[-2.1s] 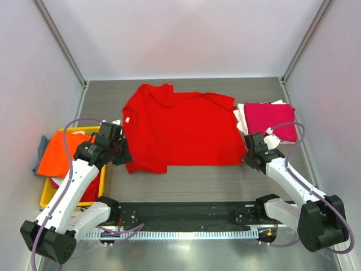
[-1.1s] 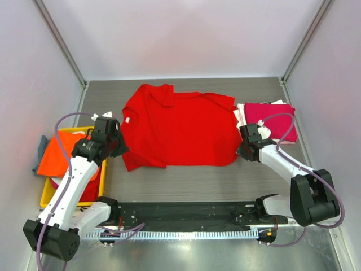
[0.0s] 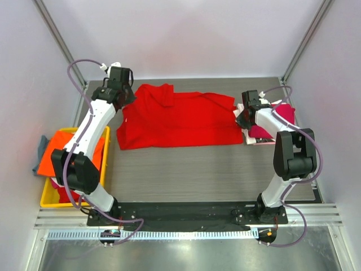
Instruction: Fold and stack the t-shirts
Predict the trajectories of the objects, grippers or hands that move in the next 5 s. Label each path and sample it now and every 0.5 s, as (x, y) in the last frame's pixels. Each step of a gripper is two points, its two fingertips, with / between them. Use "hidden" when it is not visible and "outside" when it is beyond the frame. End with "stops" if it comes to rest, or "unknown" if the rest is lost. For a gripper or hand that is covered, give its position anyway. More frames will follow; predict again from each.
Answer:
robot's left gripper: (129, 99)/(129, 99) (137, 92)/(137, 92) (136, 90)/(136, 90) (134, 86)/(134, 86) (136, 84)/(136, 84) (136, 88)/(144, 86) (132, 119)/(140, 113) (127, 132)/(133, 125) (125, 144)/(130, 137) (125, 141)/(127, 137) (122, 135)/(122, 135)
robot's right gripper: (240, 126)/(240, 126) (239, 126)/(239, 126) (241, 125)/(241, 125) (240, 120)/(240, 120) (237, 119)/(238, 120) (236, 121)/(242, 127) (238, 140)/(244, 147) (240, 137)/(241, 139) (242, 139)/(242, 139) (241, 140)/(241, 140) (242, 137)/(242, 137)

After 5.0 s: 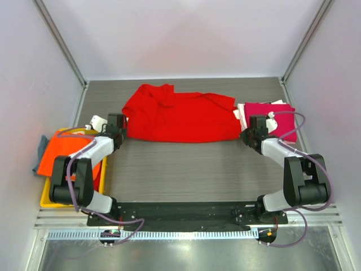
red t-shirt: (180, 115) (171, 115) (174, 119) (178, 101) (174, 78) (173, 89) (178, 108) (179, 114) (179, 118) (178, 122) (178, 126)
robot's left gripper: (121, 134)/(121, 134) (101, 105)/(101, 105) (73, 89)/(73, 89) (102, 69)/(102, 69) (85, 14)/(85, 14) (117, 100)/(117, 100) (123, 120)/(123, 120) (122, 131)/(122, 131) (118, 151)/(118, 151) (115, 164)/(116, 162) (110, 154)/(116, 145)
robot's right gripper: (242, 136)/(242, 136) (250, 93)/(250, 93) (286, 72)/(286, 72) (258, 75)/(258, 75) (262, 29)/(262, 29) (239, 101)/(239, 102) (238, 131)/(238, 131) (240, 141)/(240, 141) (243, 149)/(243, 149) (245, 156)/(245, 157) (246, 141)/(252, 146)

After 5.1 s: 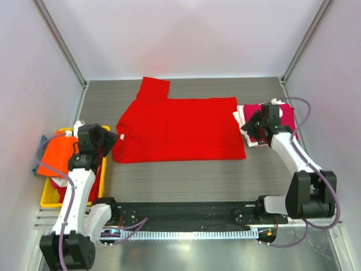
robot's left gripper: (111, 144)/(117, 135) (127, 124)/(134, 117) (129, 116)/(135, 110) (127, 109)/(134, 102) (130, 94)/(138, 86) (134, 90)/(143, 81) (140, 88)/(143, 84) (143, 88)/(146, 85) (145, 88)/(145, 88) (143, 86)/(143, 86) (143, 79)/(143, 79)
robot's right gripper: (242, 129)/(248, 133) (239, 118)/(239, 118) (245, 117)/(245, 117) (247, 110)/(249, 111) (236, 92)/(242, 95) (232, 97)/(236, 100) (233, 99)/(234, 99) (233, 99)/(234, 99) (232, 99)/(232, 100) (231, 101)/(231, 102) (239, 96)/(239, 97)

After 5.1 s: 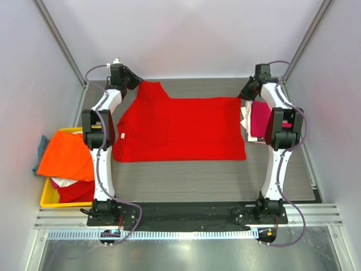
red t-shirt: (178, 126) (178, 128) (178, 131) (178, 137) stops
robot's left gripper: (143, 80)/(143, 80) (139, 85)/(139, 85) (135, 92)/(135, 92) (132, 110)/(132, 110) (129, 118)/(129, 118) (130, 129)/(130, 129) (127, 138)/(132, 134) (127, 132)/(135, 127) (126, 121)/(132, 115) (128, 118)/(133, 115) (126, 126)/(131, 124)
robot's right gripper: (238, 97)/(239, 98) (237, 105)/(237, 105) (240, 109)/(240, 109) (242, 119)/(243, 119) (242, 129)/(242, 129) (243, 133)/(243, 133) (240, 127)/(244, 130) (205, 122)/(210, 124) (164, 119)/(170, 120) (147, 126)/(153, 127) (147, 128)/(151, 129)

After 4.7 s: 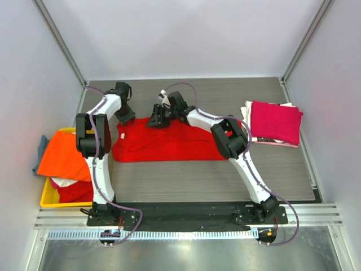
robot's left gripper: (128, 125)/(132, 123) (125, 125)/(129, 122) (125, 121)/(129, 119) (125, 121)/(129, 119) (122, 118)/(128, 114) (131, 123)/(136, 120) (133, 126)/(138, 123) (128, 124)/(134, 119) (128, 144)/(134, 139) (130, 141)/(133, 138) (131, 140)/(131, 140)
robot's right gripper: (147, 127)/(152, 128) (150, 132)/(151, 133) (155, 138)/(155, 138) (161, 149)/(167, 150) (157, 137)/(163, 137) (153, 136)/(155, 136) (161, 154)/(163, 154) (155, 137)/(160, 137) (159, 139)/(164, 139) (160, 139)/(162, 139) (161, 140)/(161, 140)

